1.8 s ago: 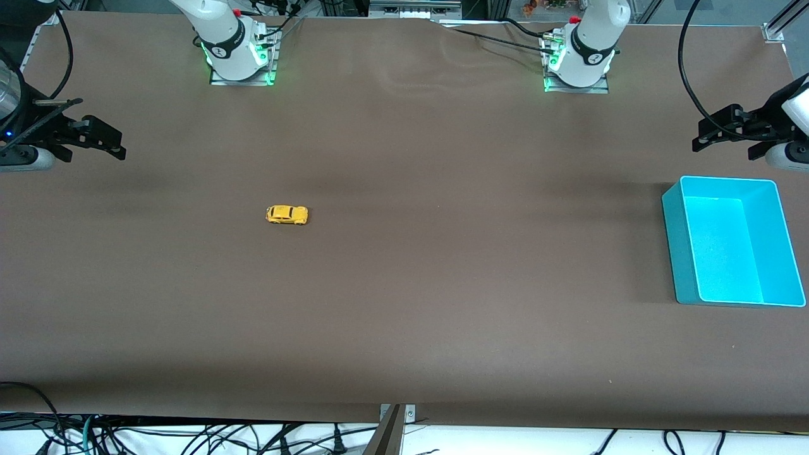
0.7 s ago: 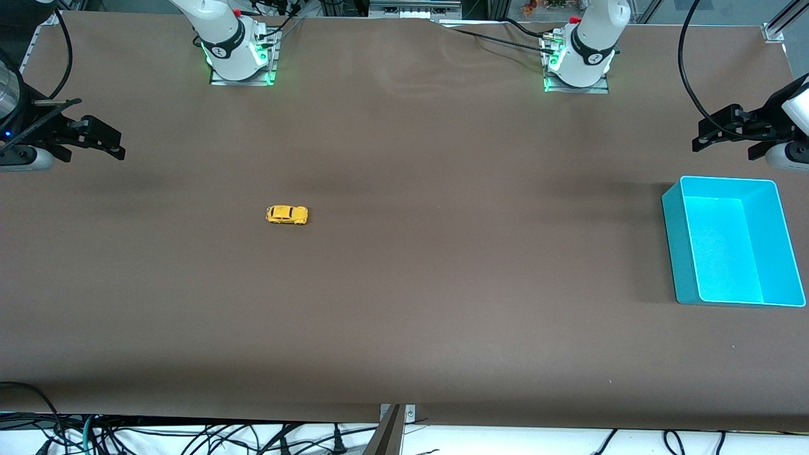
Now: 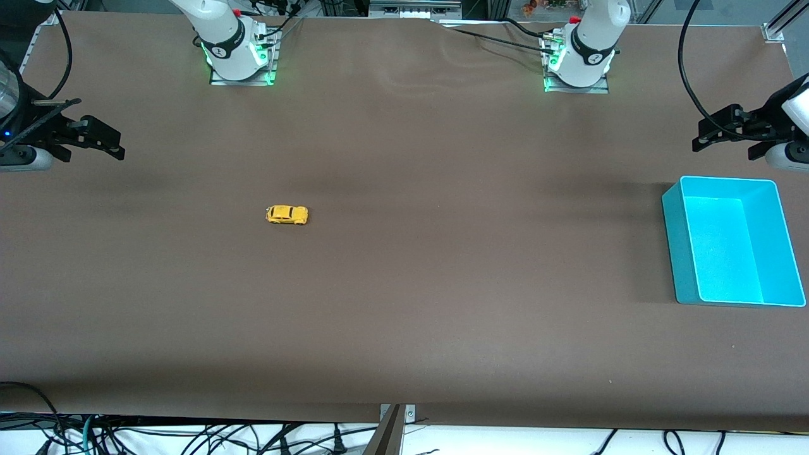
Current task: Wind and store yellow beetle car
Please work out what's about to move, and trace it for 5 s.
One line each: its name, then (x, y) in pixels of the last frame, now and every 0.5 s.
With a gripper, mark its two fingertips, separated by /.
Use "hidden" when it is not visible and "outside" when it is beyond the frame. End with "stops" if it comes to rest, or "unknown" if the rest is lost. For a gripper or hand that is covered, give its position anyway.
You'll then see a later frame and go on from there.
robot's left gripper: (696, 146)/(748, 154) (696, 146)/(748, 154) (696, 146)/(748, 154) (696, 146)/(748, 154) (697, 146)/(748, 154) (697, 146)/(748, 154) (697, 146)/(748, 154) (694, 150)/(744, 158) (693, 155)/(743, 162) (684, 173)/(732, 180) (677, 178)/(724, 185)
robot's right gripper: (71, 157)/(120, 155) (75, 160)/(123, 158) (79, 163)/(127, 161) (97, 153)/(143, 149) (163, 176)/(202, 156) (229, 203)/(251, 171) (261, 224)/(268, 192) (287, 230)/(287, 200) (290, 228)/(289, 200) (287, 225)/(286, 196) (286, 220)/(285, 201)

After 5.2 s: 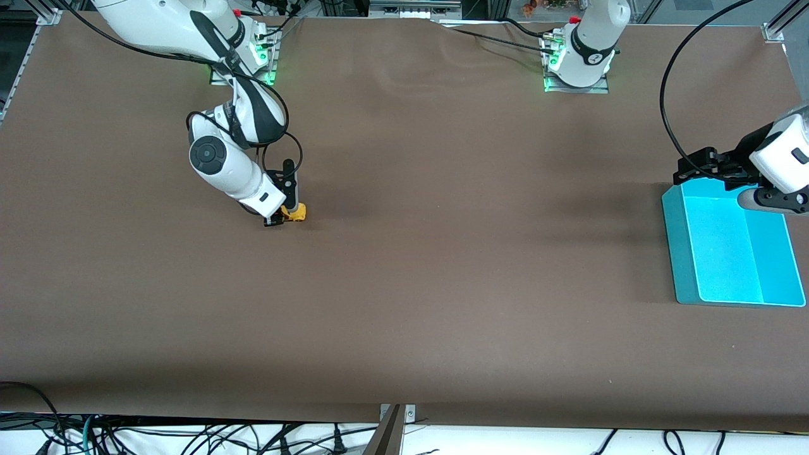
yellow beetle toy car: (286, 212) (285, 212) (276, 213) (254, 213) (233, 213) (215, 213) (200, 212) (189, 210) (202, 204) (313, 215) (511, 237)
robot's left gripper: (677, 179)/(724, 184) (676, 180)/(723, 185) (674, 182)/(720, 186) (673, 183)/(719, 187) (672, 183)/(718, 187) (672, 183)/(718, 187) (667, 186)/(712, 191) (658, 194)/(701, 198) (651, 198)/(693, 202) (649, 198)/(691, 202) (630, 195)/(671, 201)
robot's right gripper: (284, 218)/(284, 203) (283, 218)/(283, 205) (281, 218)/(281, 205) (256, 219)/(256, 206) (229, 219)/(229, 206) (210, 219)/(211, 206) (195, 219)/(195, 205) (185, 218)/(185, 204) (182, 211)/(183, 179) (171, 217)/(173, 183) (158, 229)/(168, 194)

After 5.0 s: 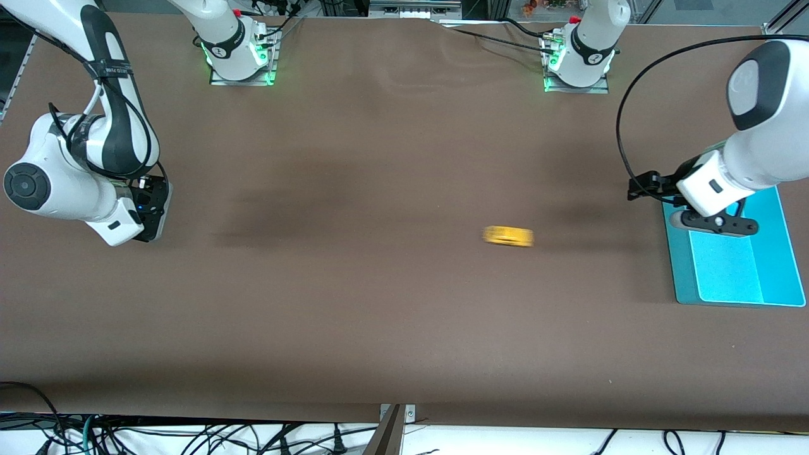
yellow beetle toy car: (508, 236) (592, 243) (641, 246) stops
robot's left gripper: (631, 195)/(672, 201) (617, 184)/(654, 208) (625, 183)/(644, 220) (632, 200)/(630, 237) (653, 214)/(646, 248) (654, 225)/(648, 256) (645, 225)/(639, 255) (645, 223)/(640, 252) (644, 227)/(638, 254) (642, 228)/(637, 255) (643, 236)/(640, 251)
robot's right gripper: (158, 229)/(168, 194) (142, 240)/(160, 206) (112, 253)/(142, 221) (97, 222)/(139, 204) (63, 180)/(111, 177) (49, 169)/(95, 175) (34, 166)/(82, 171) (34, 169)/(82, 174) (33, 164)/(80, 169) stops

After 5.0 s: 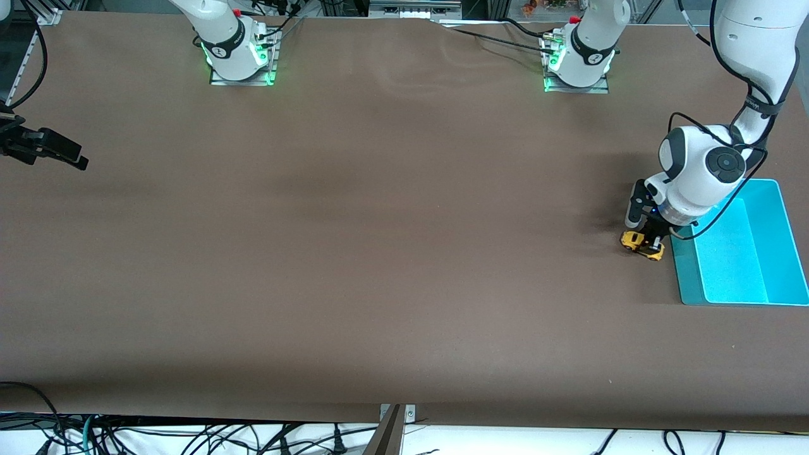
yellow beetle toy car: (642, 245) (646, 246) (652, 241) (679, 244) (707, 248) (731, 251) (720, 246) (713, 244) stops
robot's left gripper: (643, 236)/(640, 251) (647, 239)/(645, 252) (653, 233)/(651, 249) (717, 224)/(717, 241) (755, 221)/(757, 238) (733, 244)/(734, 261) (715, 241)/(716, 257) (707, 235)/(708, 252) (724, 217)/(732, 252) (704, 190)/(730, 225) (678, 174)/(725, 191)

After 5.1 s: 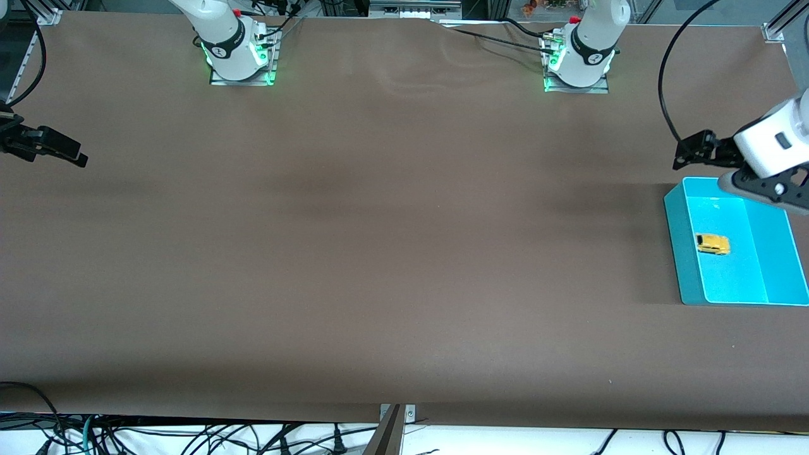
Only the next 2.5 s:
robot's left gripper: (678, 165)/(726, 180) (716, 147)/(772, 158) (704, 131)/(757, 133) stops

